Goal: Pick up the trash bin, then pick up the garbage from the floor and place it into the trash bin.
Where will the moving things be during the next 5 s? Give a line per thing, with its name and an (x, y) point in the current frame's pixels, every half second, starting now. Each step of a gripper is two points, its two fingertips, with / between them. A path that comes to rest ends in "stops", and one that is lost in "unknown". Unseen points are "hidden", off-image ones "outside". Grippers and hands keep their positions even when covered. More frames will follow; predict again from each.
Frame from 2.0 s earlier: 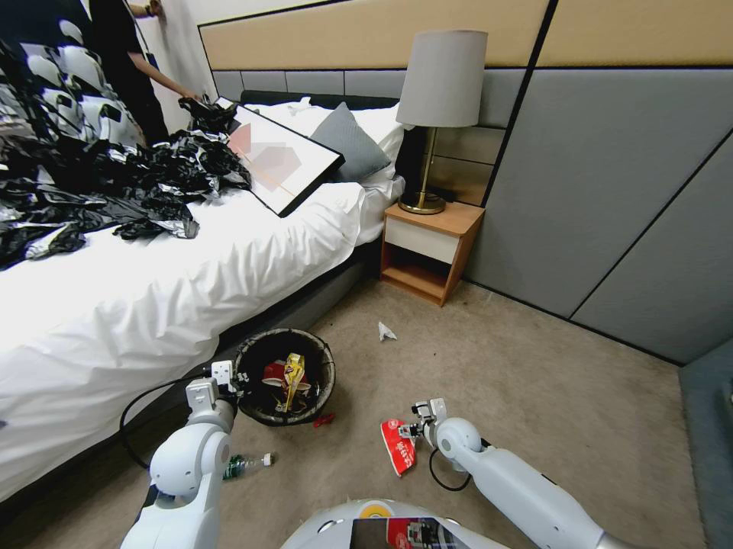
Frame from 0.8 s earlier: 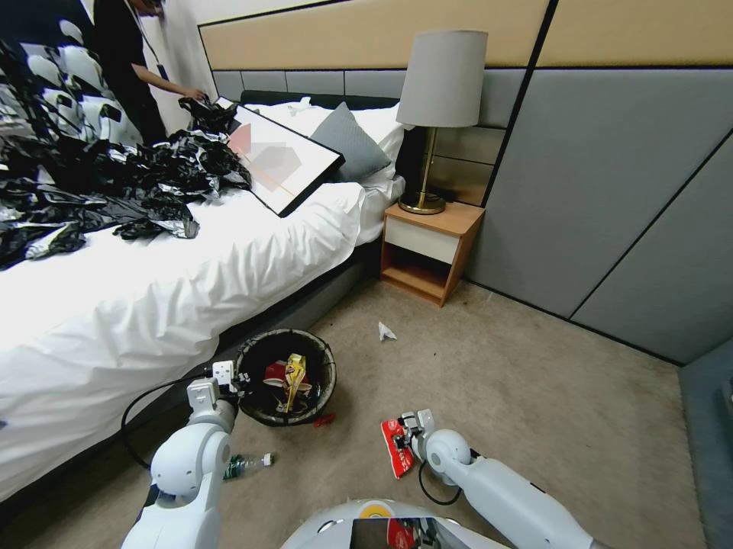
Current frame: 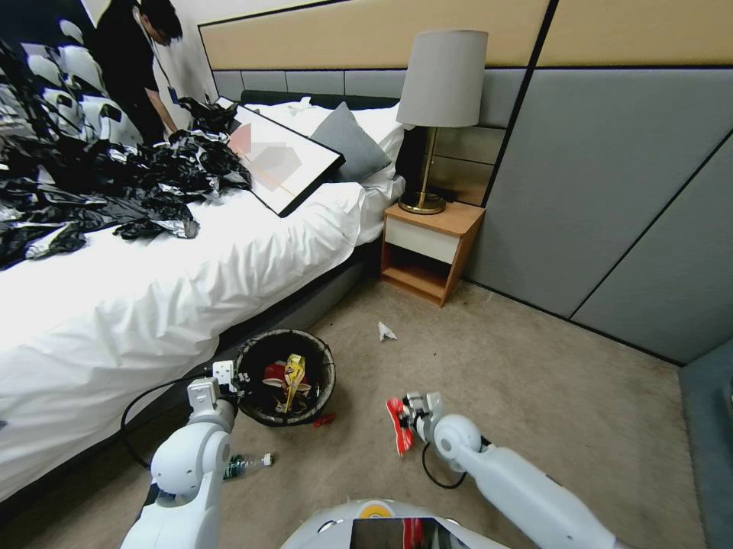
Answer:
red snack bag: (402, 425) (397, 329) (355, 264) (319, 306) (291, 342) (286, 351) (269, 350) (277, 341) (284, 352) (291, 364) (297, 373)
robot's right gripper: (396, 408)/(395, 408) (395, 319)/(395, 319) (334, 243)/(334, 243) (272, 288)/(271, 288) (286, 331)/(286, 331) (283, 336)/(283, 336) (261, 335)/(258, 337) (291, 325)/(269, 334) (300, 323)/(264, 337) (298, 336)/(262, 351) (346, 286)/(313, 297)

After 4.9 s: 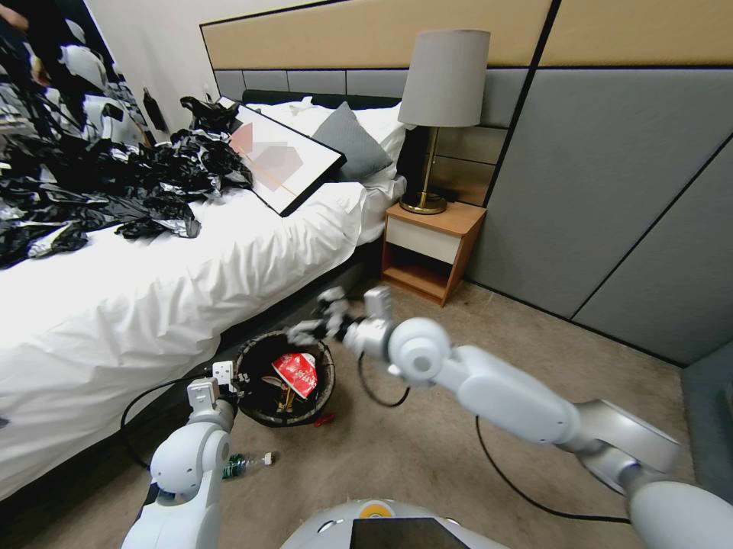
crumpled white tissue: hidden hidden hidden (386, 333) (387, 339) (388, 349) (388, 358) stops
small red wrapper: (324, 420) (324, 420) (324, 420) (324, 422) (323, 433) (321, 450) (319, 467) stops
robot's right gripper: (322, 303)/(288, 316) (470, 254)/(432, 261) (516, 315)/(474, 313) (510, 326)/(469, 324) (503, 330)/(464, 328) (497, 330)/(459, 329) (489, 322)/(451, 324) (425, 330)/(396, 338) (393, 335)/(366, 345) (388, 347)/(362, 355) (398, 353)/(374, 359)

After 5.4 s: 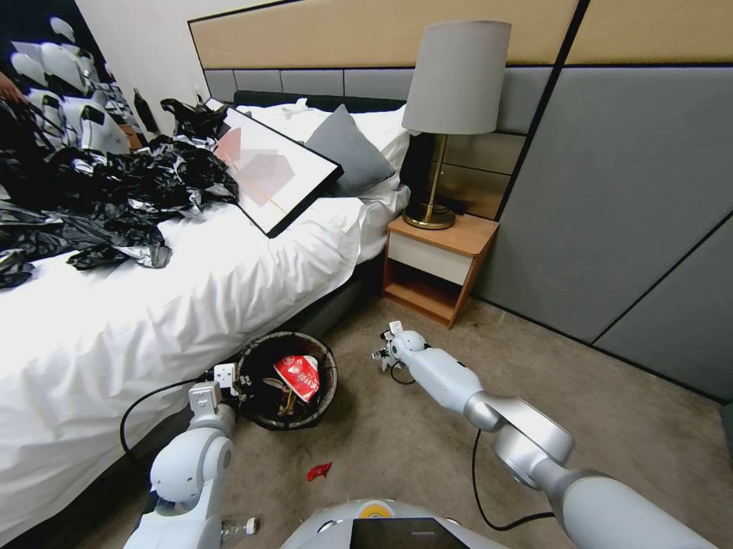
crumpled white tissue: (388, 360) (388, 360) (389, 361) (390, 360) (394, 337) (356, 303) (288, 272) (276, 316) (277, 358) (288, 381) (296, 389)
robot's right gripper: (398, 350)/(375, 356) (404, 351)/(384, 357) (397, 364)/(390, 366) (391, 364)/(391, 364) (385, 346)/(385, 346) (394, 286)/(394, 286) (302, 254)/(302, 254) (273, 330)/(273, 330) (288, 364)/(288, 364) (273, 370)/(260, 377) (287, 362)/(256, 379)

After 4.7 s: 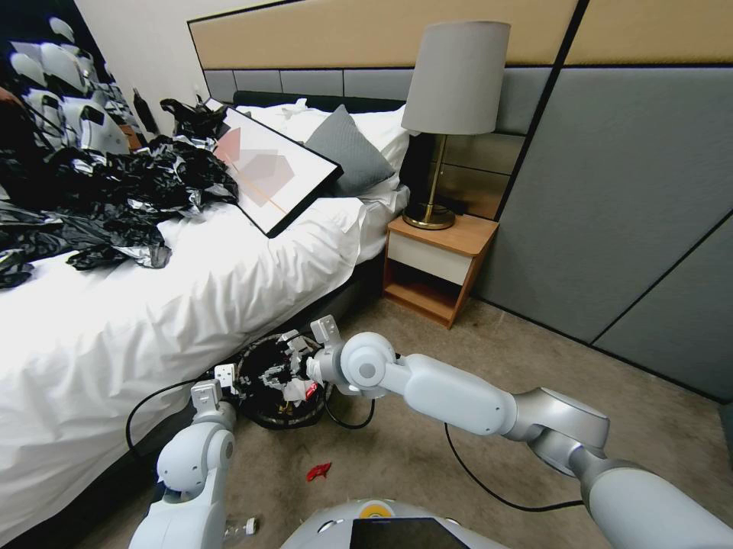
small red wrapper: (318, 471) (318, 471) (318, 471) (318, 471) (318, 471) (328, 468) (343, 462) (358, 460) (372, 459) (386, 460) (402, 463)
robot's right gripper: (276, 366)/(255, 377) (293, 358)/(259, 377) (372, 269)/(338, 278) (503, 246)/(461, 249) (511, 305)/(470, 305) (494, 305)/(455, 307) (488, 307)/(450, 309) (488, 307)/(451, 308) (485, 310)/(448, 310) stops

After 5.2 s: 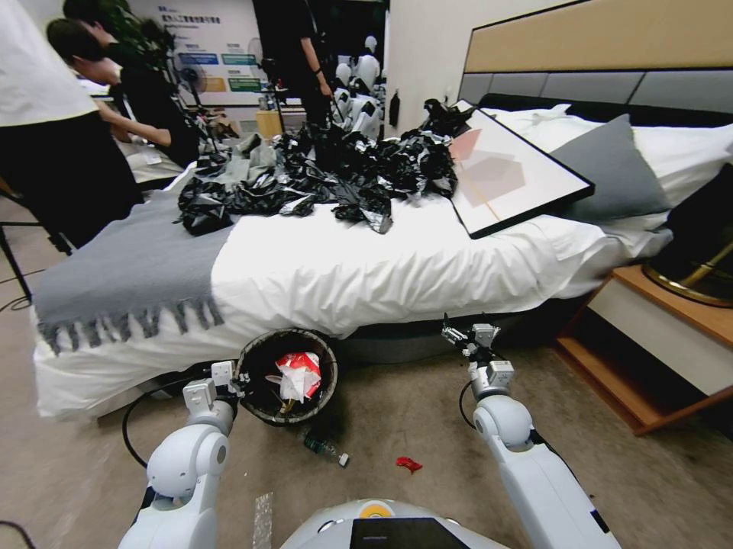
small red wrapper: (408, 464) (408, 451) (404, 416) (399, 375) (397, 367) (397, 367) (397, 367) (397, 368) (398, 374) (400, 385) (401, 393)
robot's right gripper: (482, 313)/(445, 314) (480, 316)/(444, 318) (481, 317)/(444, 318) (484, 313)/(447, 313) (467, 298)/(434, 303) (457, 301)/(424, 306) (452, 302)/(420, 308) (450, 303)/(419, 309) (449, 305)/(418, 312) (448, 307)/(417, 314) (444, 312)/(414, 320)

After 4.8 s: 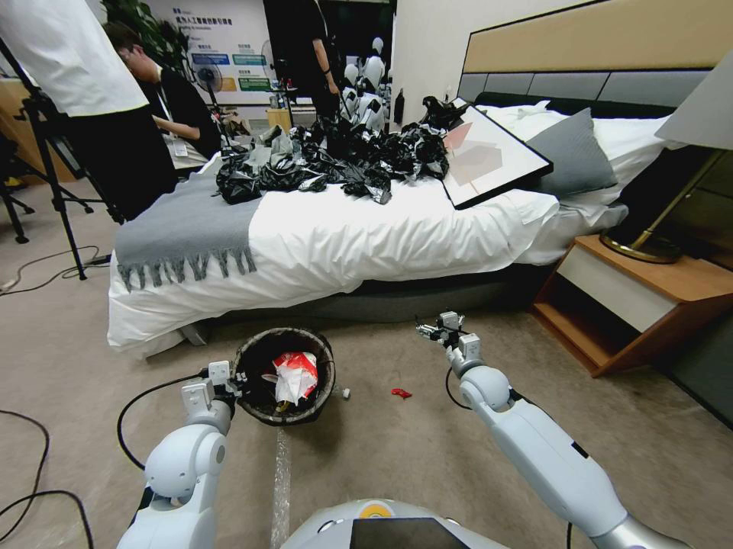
robot's right gripper: (446, 308)/(416, 316) (437, 312)/(409, 321) (428, 336)/(404, 344) (402, 356)/(381, 367) (396, 369)/(376, 382) (409, 384)/(389, 396) (413, 388)/(392, 401) (410, 389)/(391, 401) (415, 388)/(400, 397) (407, 393)/(403, 395) (403, 392)/(403, 392)

